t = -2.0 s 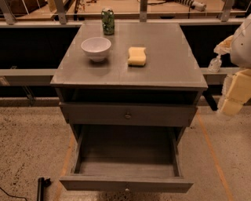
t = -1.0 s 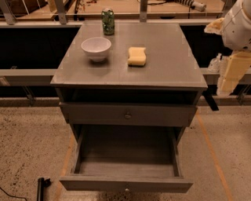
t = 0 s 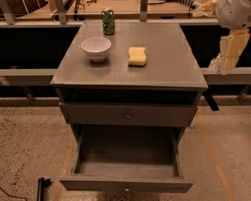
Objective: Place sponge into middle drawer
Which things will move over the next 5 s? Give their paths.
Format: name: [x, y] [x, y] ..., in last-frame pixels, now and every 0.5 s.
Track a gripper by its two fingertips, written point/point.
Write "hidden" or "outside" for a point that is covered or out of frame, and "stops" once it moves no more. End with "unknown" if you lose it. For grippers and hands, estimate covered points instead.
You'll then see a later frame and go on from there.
robot gripper: [193, 15]/[224, 73] [178, 18]/[215, 68] [151, 31]/[198, 65] [141, 39]/[193, 61] [137, 39]/[189, 57] [132, 40]/[183, 54] [126, 42]/[176, 50] [125, 48]/[173, 50] [125, 49]/[172, 49] [121, 44]/[166, 50] [116, 43]/[158, 52]

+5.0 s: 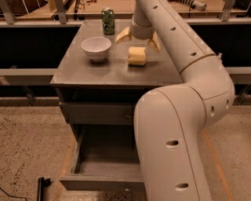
yellow sponge: [137, 57] [136, 56] [134, 56] [131, 55] [135, 57] [139, 59] [139, 61] [135, 70] [133, 81] [131, 96] [128, 121]
robot gripper: [116, 43]/[158, 52] [116, 49]/[150, 58] [118, 52]/[144, 60] [121, 54]/[141, 59] [127, 55]/[145, 62] [132, 55]/[149, 65] [131, 56]/[149, 68] [128, 64]/[145, 78] [127, 73]/[143, 90] [127, 88]/[140, 108] [125, 112]/[136, 135]

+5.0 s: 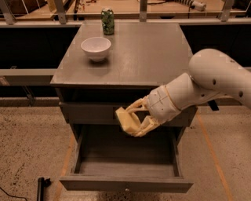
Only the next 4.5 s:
yellow sponge: [128, 121] [130, 138] [133, 143] [136, 143] [141, 146] [143, 150] [140, 152] [138, 154] [137, 160] [137, 160]
robot gripper: [125, 112]/[136, 135] [128, 128]/[135, 150] [130, 135]/[136, 155] [133, 135]/[138, 155] [139, 139]/[143, 157] [141, 143]/[144, 159] [138, 145]/[142, 161] [139, 142]/[142, 164] [142, 133]/[145, 174] [150, 139]/[149, 166]

